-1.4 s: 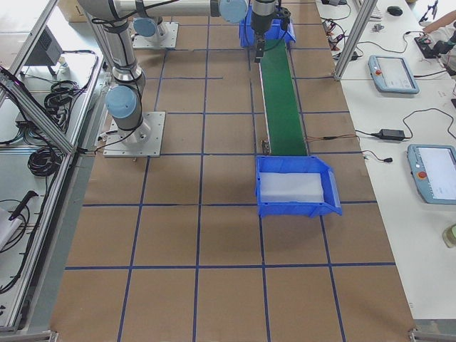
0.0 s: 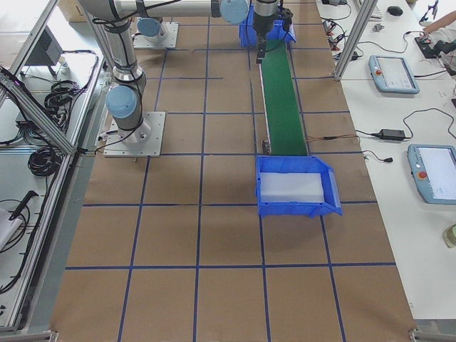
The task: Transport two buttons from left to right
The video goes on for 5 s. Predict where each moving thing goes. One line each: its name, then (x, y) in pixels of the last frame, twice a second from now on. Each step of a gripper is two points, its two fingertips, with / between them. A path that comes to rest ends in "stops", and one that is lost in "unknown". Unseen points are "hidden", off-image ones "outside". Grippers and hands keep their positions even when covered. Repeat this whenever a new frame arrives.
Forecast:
left gripper: (259, 63)/(259, 60) (259, 63)/(259, 60) (259, 63)/(259, 60) (259, 64)/(259, 60) (258, 64)/(258, 61) (257, 65)/(257, 62) (255, 67)/(255, 63) (251, 65)/(251, 61) stops
right gripper: outside outside outside outside outside outside outside outside (275, 50)/(274, 46) (274, 40)/(274, 36) (273, 34)/(273, 30)

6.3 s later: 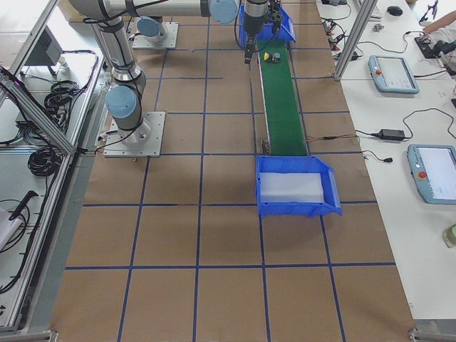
yellow-capped push button: (271, 57) (272, 59) (272, 60) (273, 62) (273, 63) (273, 64) (273, 66) (273, 67) (273, 69) stops
right gripper: (269, 31)/(269, 28) (268, 31)/(268, 28) (267, 31)/(267, 28) (268, 31)/(268, 28) (268, 30)/(268, 27) (269, 28)/(269, 26) (270, 27)/(270, 24) (270, 35)/(270, 31) (270, 42)/(270, 39) (270, 48)/(270, 45) outside

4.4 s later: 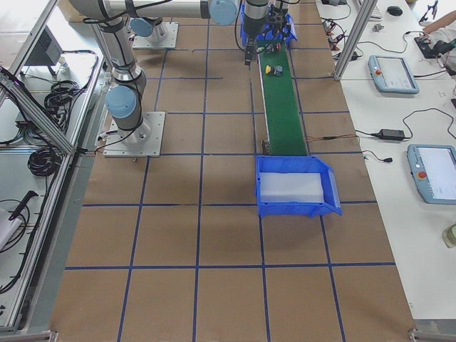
yellow-capped push button: (274, 70) (274, 71) (274, 73) (275, 74) (275, 76) (275, 78) (275, 79) (275, 81) (276, 83) (276, 85) (276, 87)
red-capped push button: (272, 48) (273, 49) (273, 50) (273, 51) (274, 53) (274, 54) (274, 56) (274, 57) (274, 58) stops

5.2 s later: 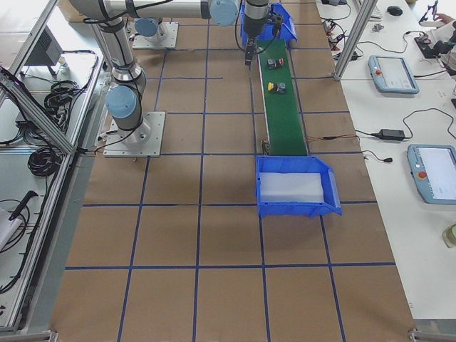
yellow-capped push button: (276, 88) (277, 89) (277, 91) (277, 93) (278, 95) (278, 96) (278, 98) (279, 100) (279, 102) (280, 104) (283, 106)
left gripper: (248, 66)/(248, 62) (248, 66)/(248, 62) (248, 66)/(248, 63) (249, 68)/(249, 64) (250, 70)/(250, 67) (252, 72)/(252, 69) (267, 96)/(266, 92) (281, 113)/(280, 108) (287, 111)/(286, 106) stops

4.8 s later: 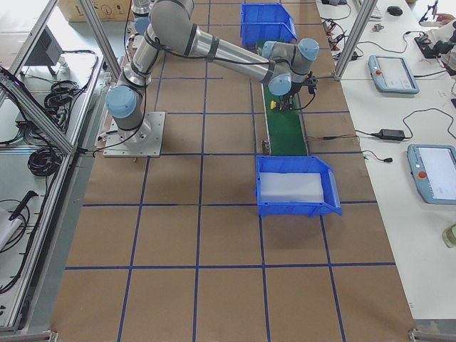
yellow-capped push button: (280, 105) (287, 106) (289, 126) (287, 157) (287, 184) (289, 189) stops
red-capped push button: hidden hidden hidden hidden (279, 86) (279, 88) hidden (281, 93) (281, 94) (281, 96) (281, 97)
left gripper: (284, 110)/(283, 105) (291, 112)/(290, 107) (293, 132)/(292, 128) (293, 164)/(292, 159) (293, 188)/(292, 182) (299, 171)/(299, 165) (298, 122)/(297, 117) (291, 109)/(290, 105) (286, 104)/(285, 100) (282, 105)/(282, 100) (279, 106)/(278, 100)

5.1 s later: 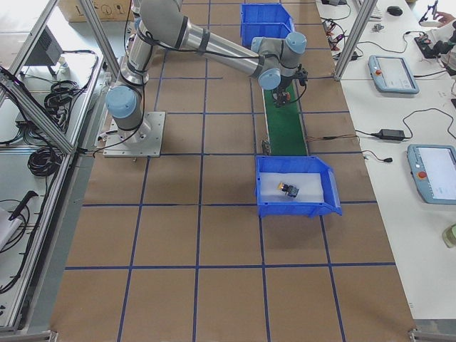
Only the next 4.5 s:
red-capped push button: (281, 98) (285, 98) (289, 118) (293, 148) (293, 168) (292, 184) (291, 199) stops
left gripper: (279, 106)/(278, 100) (281, 105)/(280, 100) (284, 123)/(283, 119) (287, 154)/(286, 149) (287, 170)/(287, 165) (287, 180)/(286, 175) (286, 191)/(285, 184) (276, 149)/(275, 144) (265, 106)/(265, 101) (255, 62)/(255, 59)

